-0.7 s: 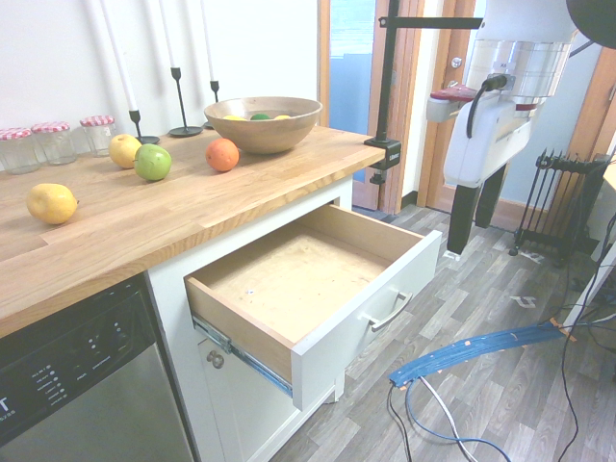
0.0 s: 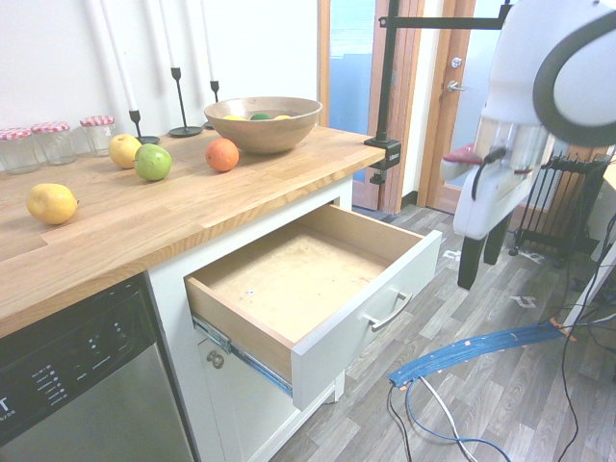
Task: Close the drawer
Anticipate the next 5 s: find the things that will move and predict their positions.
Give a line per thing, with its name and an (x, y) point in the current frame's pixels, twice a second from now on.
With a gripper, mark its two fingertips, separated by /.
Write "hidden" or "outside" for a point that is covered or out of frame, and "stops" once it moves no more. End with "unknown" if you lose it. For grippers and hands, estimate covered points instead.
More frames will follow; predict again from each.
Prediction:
white wooden drawer with metal handle: (311, 288) (311, 288) (311, 288) (311, 288) (311, 288) (311, 288) (311, 288) (303, 284) (286, 276) (264, 266) (247, 258)
gripper: (487, 264)/(466, 285) (468, 316)/(451, 340) (438, 328)/(422, 353) (428, 328)/(411, 352) (423, 329)/(410, 349) (413, 332)/(407, 340) (405, 332)/(405, 333) (393, 323)/(393, 323) (366, 306)/(366, 306) (338, 288)/(338, 288) (313, 283)/(313, 283)

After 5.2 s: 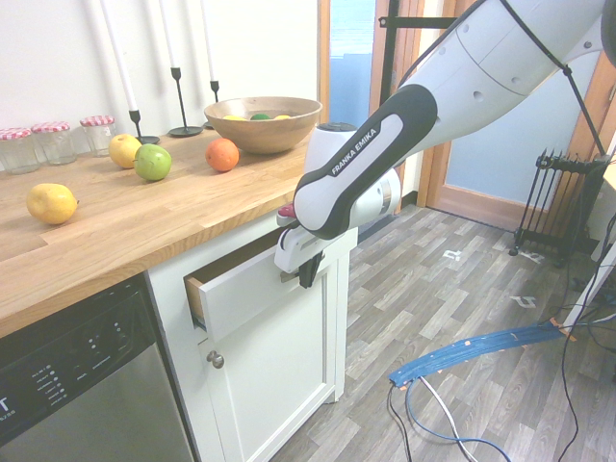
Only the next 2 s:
gripper: (305, 280)/(305, 280) (302, 273)/(302, 273) (300, 276)/(300, 276) (320, 277)/(320, 277) (375, 255)/(375, 255)

